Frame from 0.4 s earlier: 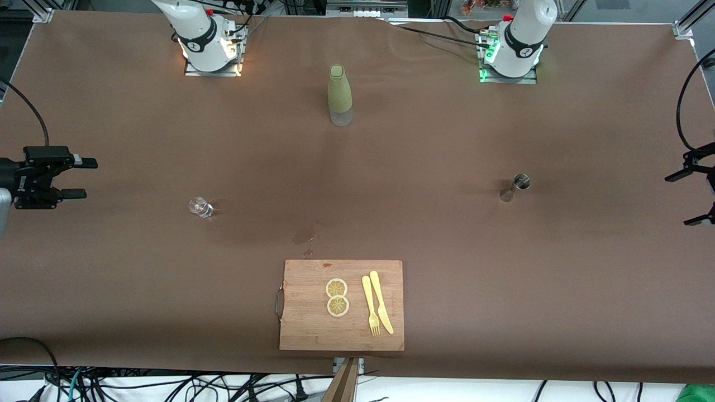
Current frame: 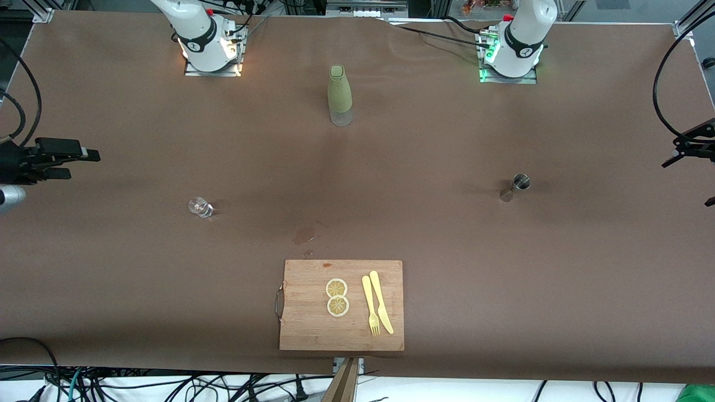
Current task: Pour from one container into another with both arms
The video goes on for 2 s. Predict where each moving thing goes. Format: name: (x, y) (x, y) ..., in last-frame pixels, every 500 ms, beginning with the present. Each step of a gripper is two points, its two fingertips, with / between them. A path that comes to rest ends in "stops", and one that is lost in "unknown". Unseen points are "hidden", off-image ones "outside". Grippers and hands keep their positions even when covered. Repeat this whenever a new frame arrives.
robot's left gripper: (666, 166)/(706, 200) (643, 141)/(685, 154) (610, 137)/(652, 144) (581, 136)/(624, 138) (585, 136)/(627, 138)
robot's right gripper: (69, 172)/(96, 156) (40, 132)/(82, 132) (40, 130)/(84, 133) (24, 112)/(70, 115) (36, 100)/(82, 103)

